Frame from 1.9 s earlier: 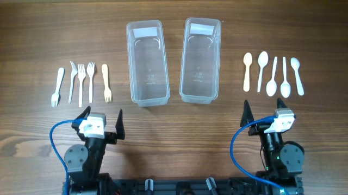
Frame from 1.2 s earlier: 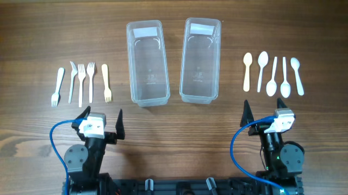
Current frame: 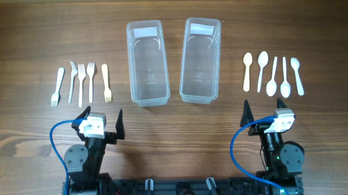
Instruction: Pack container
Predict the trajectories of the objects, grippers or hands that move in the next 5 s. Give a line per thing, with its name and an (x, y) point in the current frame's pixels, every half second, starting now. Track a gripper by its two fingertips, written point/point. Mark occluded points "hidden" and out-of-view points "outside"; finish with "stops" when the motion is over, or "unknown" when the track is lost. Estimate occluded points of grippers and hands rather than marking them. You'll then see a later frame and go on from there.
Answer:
white plastic spoon: (262, 71) (262, 71) (262, 71) (262, 71) (262, 71) (262, 71) (261, 71) (261, 72) (273, 48) (221, 57) (194, 76)
robot's right gripper: (247, 101)/(276, 98) (244, 101)/(273, 98) (250, 57)/(280, 58) (254, 53)/(284, 50) (257, 66)/(272, 63) (265, 66)/(277, 66) (257, 70)/(266, 70) (260, 70)/(260, 70) (275, 47)/(276, 47) (215, 54)/(215, 54) (187, 63)/(208, 61)

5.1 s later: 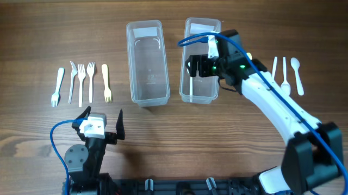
cream plastic spoon: (247, 72) (247, 72) (247, 72) (248, 72) (249, 72) (248, 73) (243, 73) (243, 73) (244, 73) (250, 64) (228, 57)
robot's right gripper: (187, 62)/(210, 60) (243, 46)/(253, 45) (251, 61)/(266, 61) (243, 61)/(256, 61) (242, 69)/(252, 70) (248, 70)/(249, 70) (256, 39)/(271, 39) (233, 66)/(251, 67) (243, 70)/(244, 70) (248, 60)/(250, 60) (220, 51)/(222, 51)

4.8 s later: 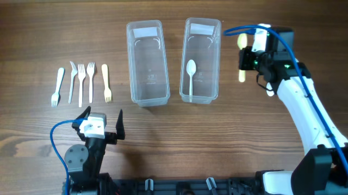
white plastic spoon: (191, 80) (191, 80) (204, 57) (200, 55) (197, 54) stops
cream plastic spoon: (242, 57) (207, 57) (205, 75) stops
white plastic spoon: (272, 78) (272, 78) hidden hidden (272, 78) (272, 76) (271, 66) (270, 55) (242, 64) (206, 77) (192, 82)
robot's right gripper: (240, 52)/(242, 52) (203, 53)/(206, 52) (222, 46)/(244, 44) (267, 58)/(296, 62) (268, 77)/(290, 84) (259, 76)/(279, 81) (268, 75)/(268, 75) (269, 58)/(270, 58) (217, 53)/(218, 53) (228, 50)/(247, 49) (292, 64)/(313, 68)

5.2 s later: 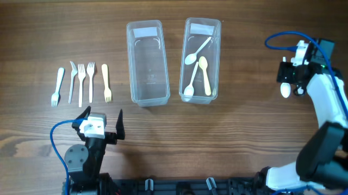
white plastic spoon: (285, 79) (285, 79) (271, 67) (258, 55) (238, 52) (200, 80) (199, 83) stops
white wide-handled plastic spoon: (297, 76) (297, 76) hidden hidden hidden (297, 76) (297, 76) (297, 76) (297, 76) (294, 76) (280, 76)
robot's right gripper: (279, 72)/(299, 75) (272, 75)/(291, 78) (280, 76)/(284, 77) (274, 71)/(274, 71) (227, 45)/(227, 45) (197, 52)/(220, 48) (288, 37)/(319, 45) (299, 57)/(332, 59) (288, 69)/(314, 72) (282, 72)/(301, 76) (258, 67)/(276, 69)

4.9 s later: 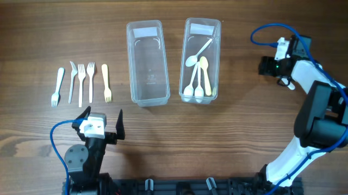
white wide-handled plastic spoon: (282, 76) (273, 75) (273, 73) (272, 72) (273, 72) (274, 65) (270, 40) (217, 59) (196, 67) stops
robot's right gripper: (259, 67)/(276, 69) (271, 69)/(274, 69) (273, 68)/(274, 68) (280, 43)/(288, 46) (268, 67)/(277, 72) (272, 69)/(273, 69) (261, 34)/(261, 34) (192, 49)/(213, 53) (256, 36)/(290, 35) stops

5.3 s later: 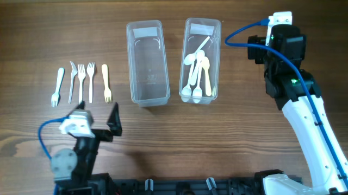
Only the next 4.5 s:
cream plastic fork: (107, 83) (107, 83) (107, 83) (105, 74) (102, 63) (99, 52) (124, 61) (155, 75) (162, 78) (162, 78)
robot's left gripper: (85, 102)/(116, 104) (81, 64)/(109, 57) (102, 77)/(117, 74) (100, 78)/(115, 75) (109, 84)/(110, 84) (103, 65)/(103, 64) (144, 54)/(145, 54) (134, 52)/(160, 49) (78, 64)/(104, 56) (78, 82)/(93, 78)

